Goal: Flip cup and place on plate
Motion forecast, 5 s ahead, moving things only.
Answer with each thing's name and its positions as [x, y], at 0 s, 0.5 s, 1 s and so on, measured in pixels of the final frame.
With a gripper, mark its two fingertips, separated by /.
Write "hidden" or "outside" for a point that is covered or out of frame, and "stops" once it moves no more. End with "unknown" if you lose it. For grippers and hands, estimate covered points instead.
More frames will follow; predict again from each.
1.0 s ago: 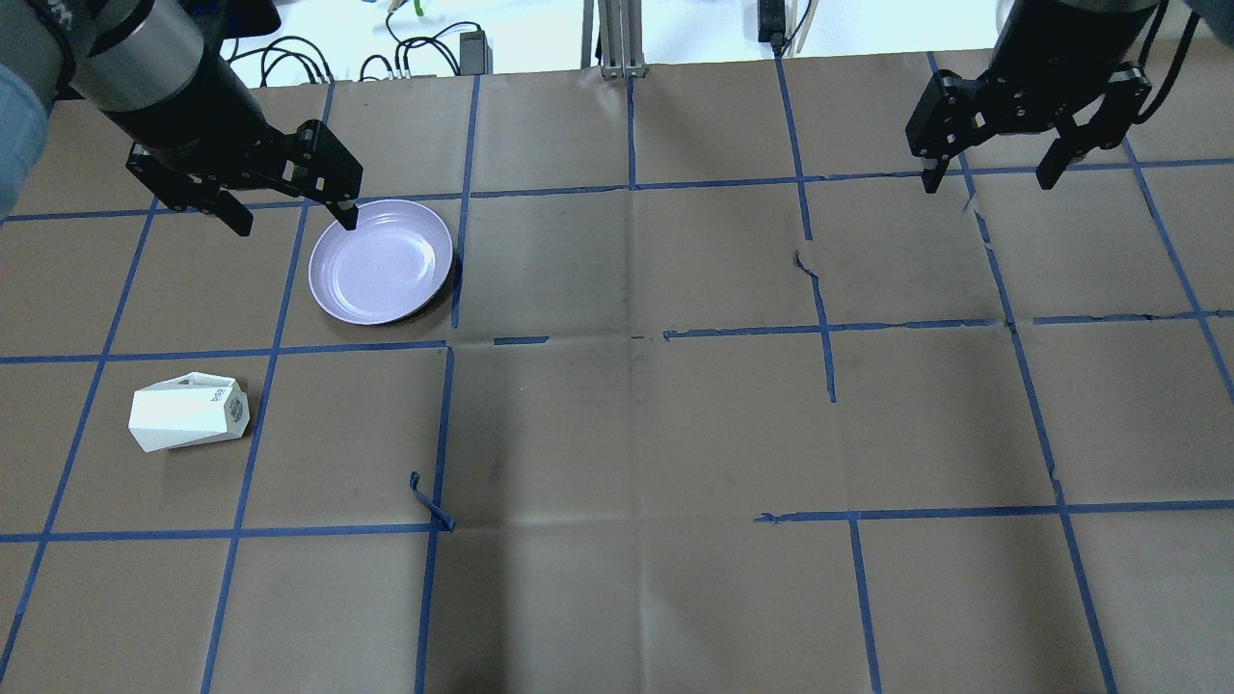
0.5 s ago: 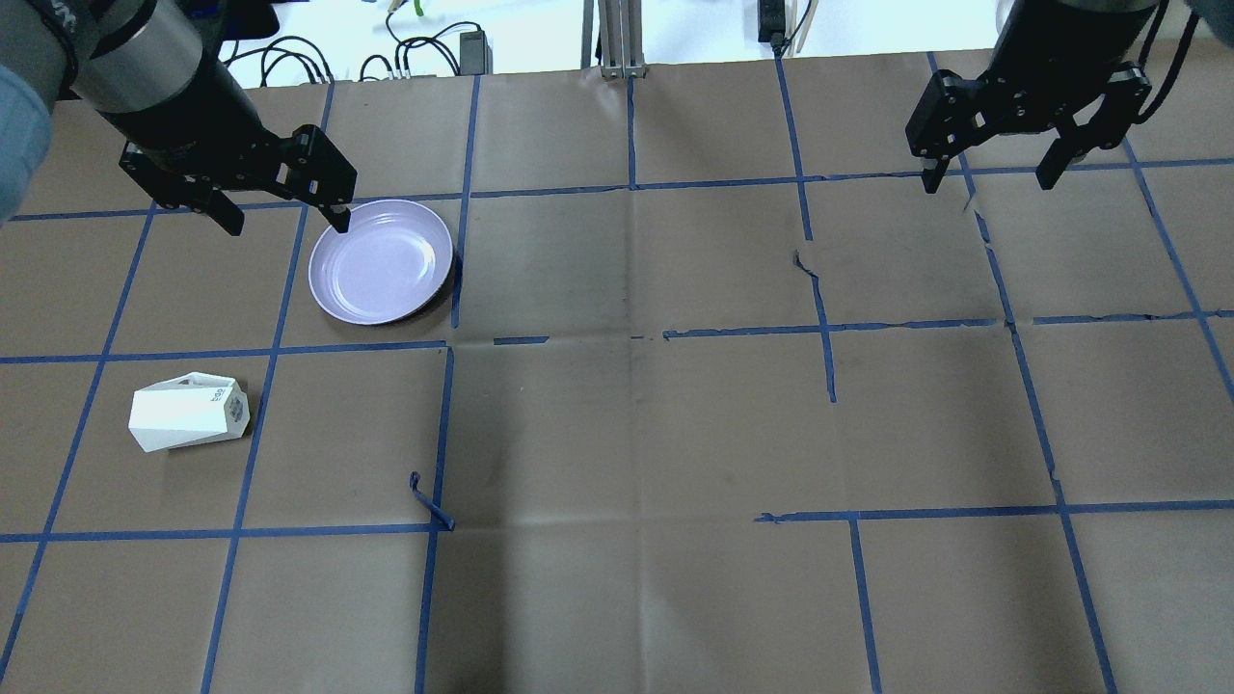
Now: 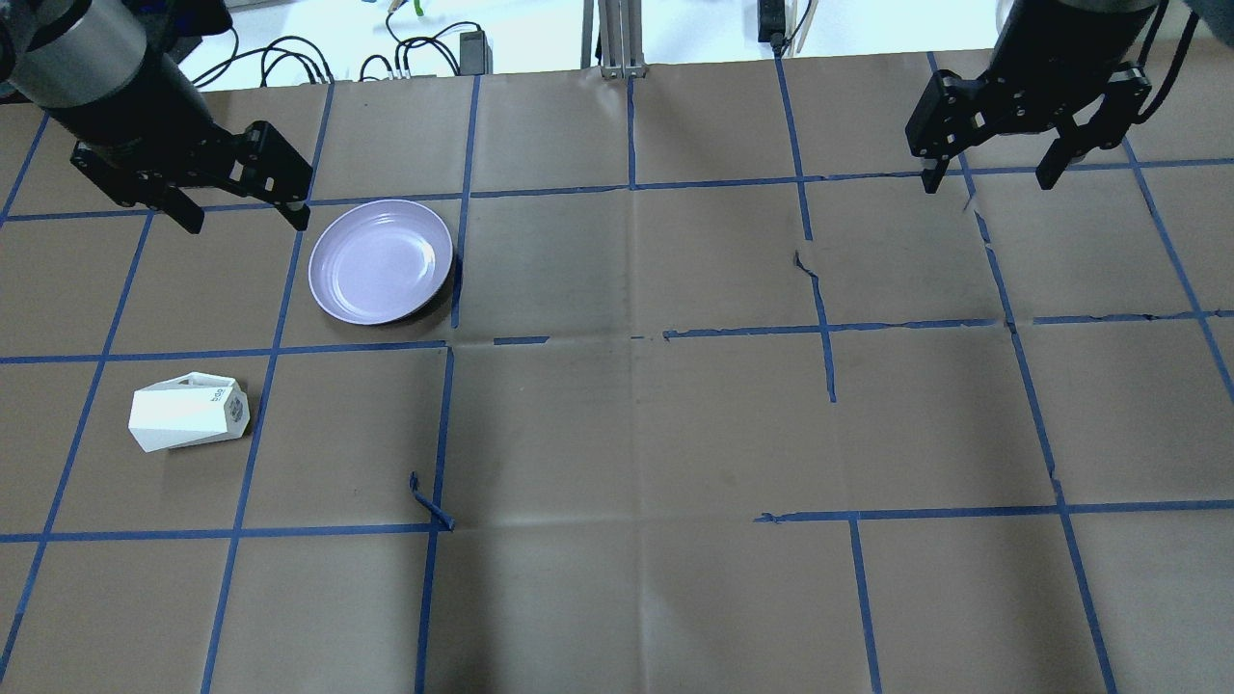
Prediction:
white faceted cup: [189, 413] [189, 413] [189, 413] [189, 413] [189, 413] [189, 413] [189, 413] [189, 413] [184, 401] [168, 368] [200, 317]
robot's left gripper: [208, 223]/[306, 221] [84, 258]/[180, 253] outside/[61, 284] outside/[39, 320] [48, 366]/[72, 349] [105, 393]/[106, 376] [142, 403]/[129, 387] [164, 409]/[148, 394] [162, 395]/[158, 393] [141, 356]/[141, 355] [184, 294]/[185, 293]

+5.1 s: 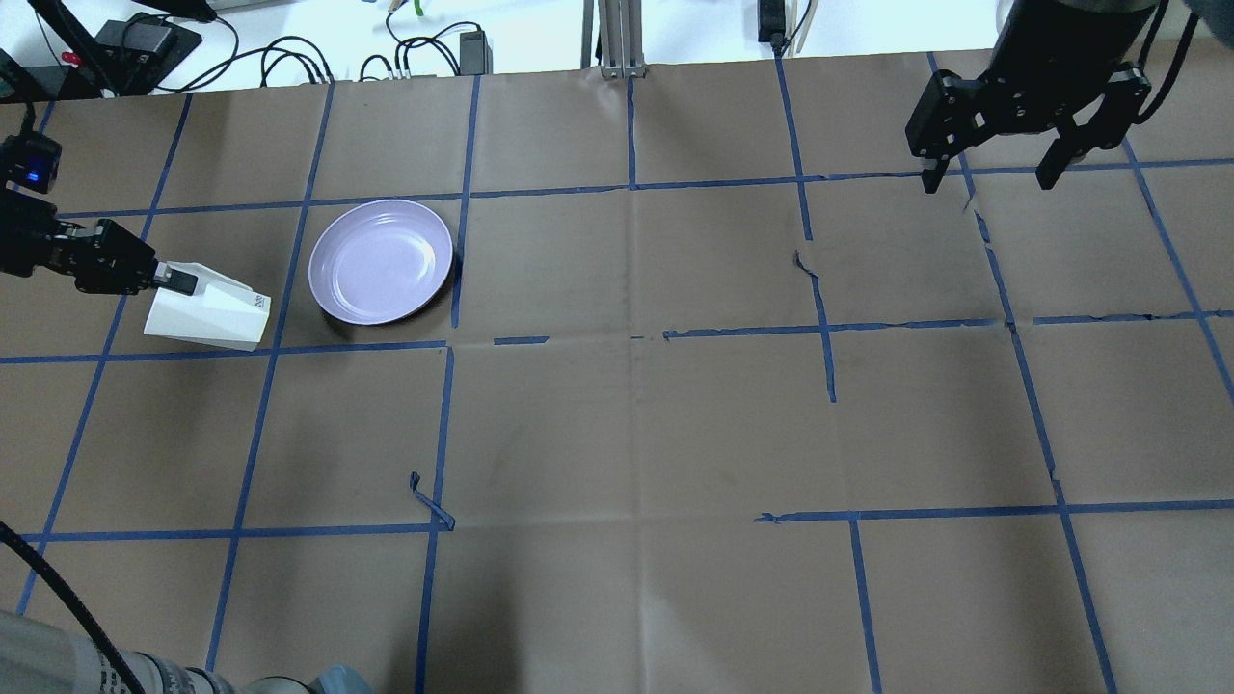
white faceted cup: [206, 308] [261, 244] [313, 226] [349, 235] [360, 246] stops
robot's left gripper: [195, 286]/[196, 285] [269, 229]/[271, 228] [331, 212]/[333, 213] [372, 232]/[374, 233] [382, 241]/[384, 242] [387, 251]/[389, 252] [369, 238]/[395, 251] [332, 211]/[401, 230] [311, 207]/[398, 211] [300, 208]/[394, 208] [297, 208]/[391, 209]

